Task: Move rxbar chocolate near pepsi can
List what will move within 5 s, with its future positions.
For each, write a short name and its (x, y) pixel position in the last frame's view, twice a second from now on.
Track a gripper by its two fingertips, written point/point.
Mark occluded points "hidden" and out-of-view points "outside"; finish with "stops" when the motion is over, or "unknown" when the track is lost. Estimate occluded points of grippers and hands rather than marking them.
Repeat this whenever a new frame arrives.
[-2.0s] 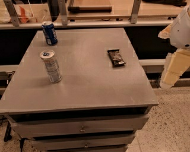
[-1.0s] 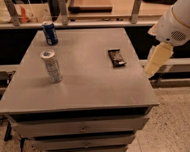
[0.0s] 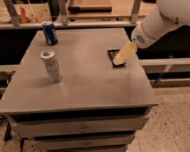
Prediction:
black rxbar chocolate bar: (116, 58) (116, 58) (116, 58) (114, 59) (113, 59) (111, 59) (112, 57) (119, 51) (120, 47) (111, 38) (98, 30)
robot gripper with yellow fingers: (116, 63)/(125, 44) (110, 64)/(119, 48) (107, 64)/(117, 51) (107, 64)/(115, 53) (106, 64)/(114, 55) (108, 63)/(114, 55) (110, 61)/(115, 54) (117, 50)/(120, 47) (119, 45)/(121, 43) (111, 36)/(113, 34) (98, 29)/(101, 27)

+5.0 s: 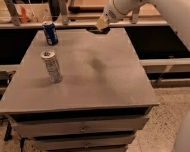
black rxbar chocolate bar: (98, 30) (90, 30) (84, 28) (77, 27) (74, 27) (72, 28) (69, 30) (67, 32) (66, 34) (66, 39) (65, 45)
robot gripper with yellow fingers: (98, 29)/(101, 27) (90, 27)/(92, 26) (84, 26)/(86, 24) (77, 24)/(79, 23) (74, 25)/(76, 24) (71, 26)/(73, 25) (69, 28)/(71, 27) (68, 30)/(70, 29) (67, 32)/(69, 30) (65, 35)/(66, 27) (63, 38)/(63, 25)

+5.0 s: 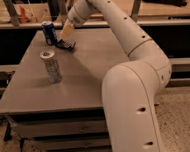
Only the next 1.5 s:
robot gripper with yellow fingers: (63, 38)/(63, 25) (63, 40)/(64, 23) (64, 41)/(66, 21) (65, 43)/(67, 20)

